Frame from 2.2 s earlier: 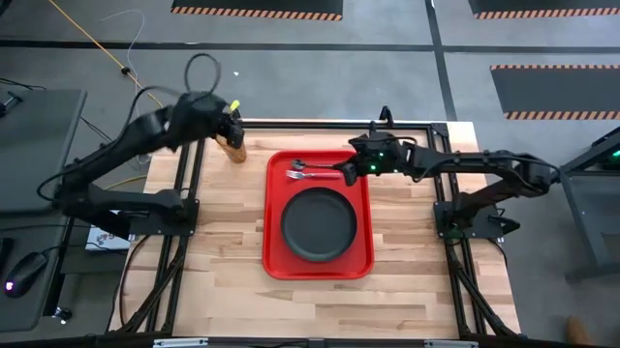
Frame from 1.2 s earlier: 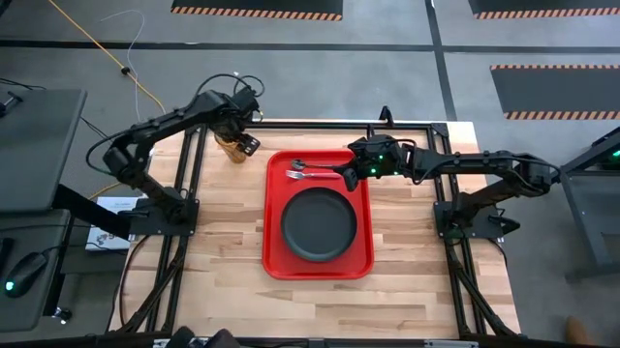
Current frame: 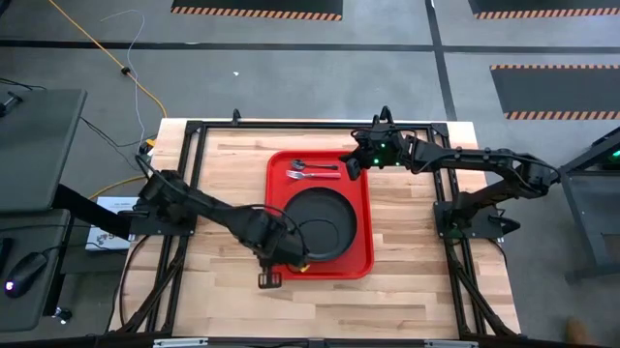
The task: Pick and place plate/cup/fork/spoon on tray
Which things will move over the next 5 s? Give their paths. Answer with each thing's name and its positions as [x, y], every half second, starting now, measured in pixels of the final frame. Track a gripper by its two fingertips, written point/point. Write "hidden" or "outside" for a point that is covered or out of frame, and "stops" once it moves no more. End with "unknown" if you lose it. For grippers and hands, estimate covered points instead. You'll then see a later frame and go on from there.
robot's left gripper: [274, 255]/[274, 255] [277, 258]/[277, 258] [278, 257]/[278, 257] [277, 260]/[277, 260] [275, 260]/[275, 267] [275, 248]/[275, 264] [286, 186]/[291, 202] [273, 160]/[276, 168] [264, 158]/[264, 158] [251, 175]/[251, 175] [237, 185]/[237, 185]

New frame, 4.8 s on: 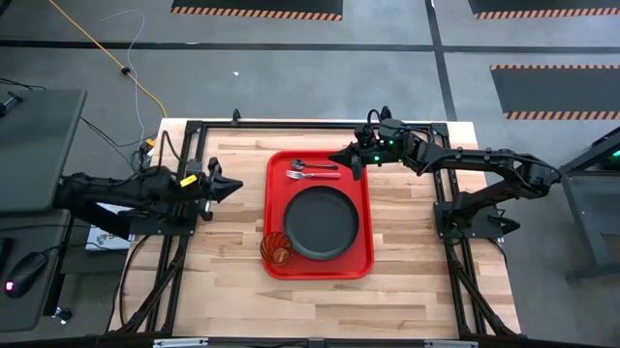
robot's left gripper: [244, 184]/[244, 184] [235, 187]/[235, 187] [237, 202]/[237, 202] [245, 203]/[245, 203] stops
robot's right gripper: [328, 157]/[328, 157] [328, 157]/[328, 157] [327, 162]/[327, 162] [327, 167]/[327, 167] [361, 166]/[361, 166] [386, 180]/[386, 180] [391, 188]/[391, 188] [386, 197]/[386, 197] stops

